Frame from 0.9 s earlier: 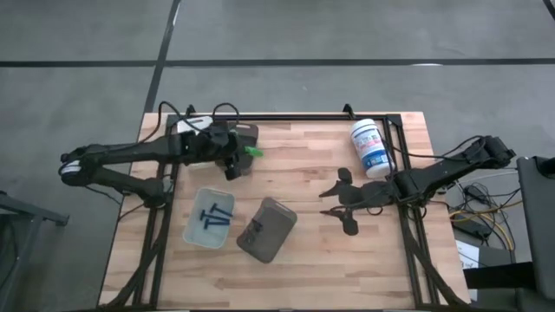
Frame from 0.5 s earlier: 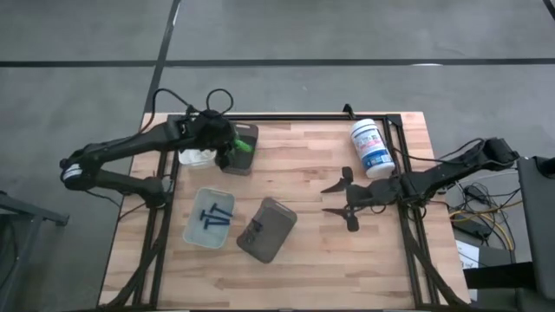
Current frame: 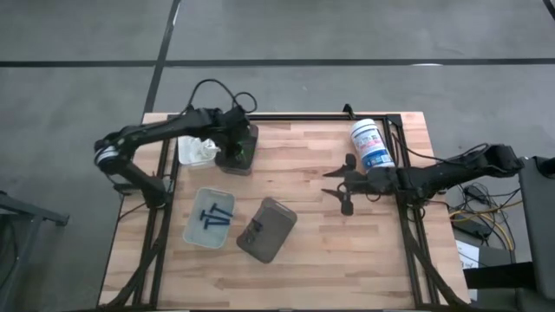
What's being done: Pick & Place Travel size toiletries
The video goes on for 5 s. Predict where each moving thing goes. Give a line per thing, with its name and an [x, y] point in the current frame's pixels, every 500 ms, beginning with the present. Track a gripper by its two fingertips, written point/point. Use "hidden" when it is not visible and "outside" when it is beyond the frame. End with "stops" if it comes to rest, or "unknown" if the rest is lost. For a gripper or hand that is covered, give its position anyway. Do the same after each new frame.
robot's left gripper: [236, 147]/[238, 151] [240, 145]/[242, 150] [238, 147]/[241, 153] [243, 138]/[245, 144] [235, 155]/[236, 162] [227, 174]/[226, 182] [226, 183]/[226, 190] [220, 192]/[219, 200] [219, 195]/[217, 203] stops
robot's right gripper: [321, 190]/[322, 177] [323, 189]/[325, 178] [322, 187]/[323, 178] [323, 191]/[323, 185] [324, 194]/[324, 190] [337, 194]/[336, 192] [342, 196]/[341, 191] [345, 189]/[344, 182] [346, 197]/[343, 187] [344, 193]/[341, 182] [344, 192]/[343, 182]

